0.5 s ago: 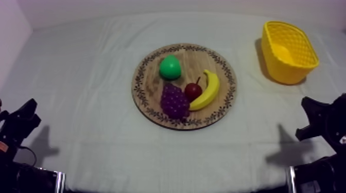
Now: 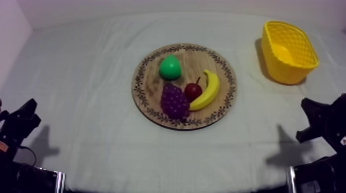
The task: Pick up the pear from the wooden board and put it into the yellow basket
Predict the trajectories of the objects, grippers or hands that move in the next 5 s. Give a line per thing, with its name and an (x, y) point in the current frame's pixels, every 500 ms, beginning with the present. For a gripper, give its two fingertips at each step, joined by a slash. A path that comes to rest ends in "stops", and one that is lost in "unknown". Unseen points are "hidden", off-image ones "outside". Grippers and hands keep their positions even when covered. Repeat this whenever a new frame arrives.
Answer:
green toy pear: (170, 68) (170, 68) (170, 68) (170, 68) (170, 68) (170, 68) (171, 68) (172, 69) (173, 64) (203, 48) (253, 26)
robot's right gripper: (304, 101)/(304, 101) (304, 87)/(305, 87) (285, 31)/(285, 31) outside (172, 24)/(184, 22) (159, 37)/(194, 27) (157, 63)/(189, 52) (158, 71)/(185, 61) (160, 72)/(180, 64) (172, 32)/(195, 25) (230, 5)/(253, 3)

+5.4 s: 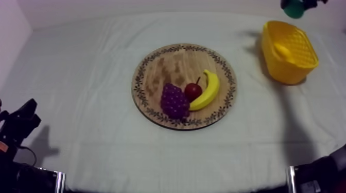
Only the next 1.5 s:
green toy pear: (294, 8) (291, 25) (289, 42) (287, 56)
robot's right gripper: (282, 8)/(302, 10) (279, 43)/(299, 44) (279, 33)/(307, 36) (288, 7)/(306, 10)

